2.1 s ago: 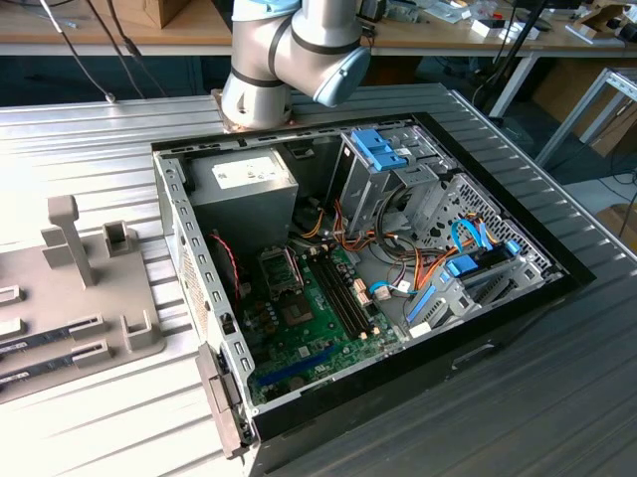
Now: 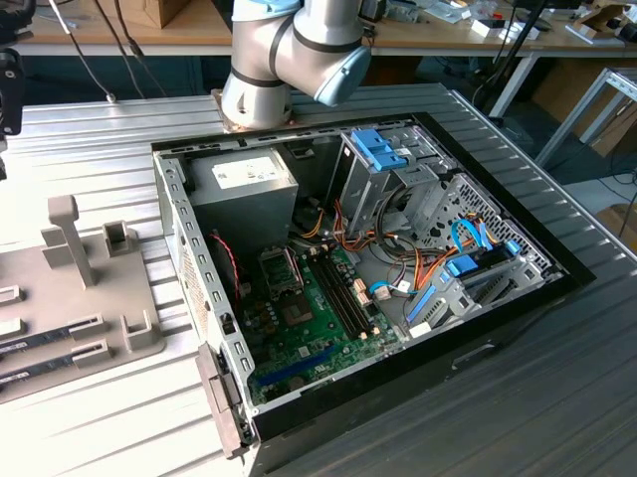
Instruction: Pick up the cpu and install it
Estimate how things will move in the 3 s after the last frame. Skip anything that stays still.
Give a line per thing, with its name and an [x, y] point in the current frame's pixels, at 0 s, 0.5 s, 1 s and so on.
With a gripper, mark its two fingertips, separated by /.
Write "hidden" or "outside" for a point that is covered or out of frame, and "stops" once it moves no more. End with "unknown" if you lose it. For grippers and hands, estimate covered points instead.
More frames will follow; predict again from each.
silver square CPU: hidden hidden [0, 172] [1, 171] [3, 170] [8, 170] [14, 169]
gripper: outside [1, 170]/outside [7, 170]/outside [13, 169]/outside [19, 169]/outside [29, 168]/outside [35, 167]/outside

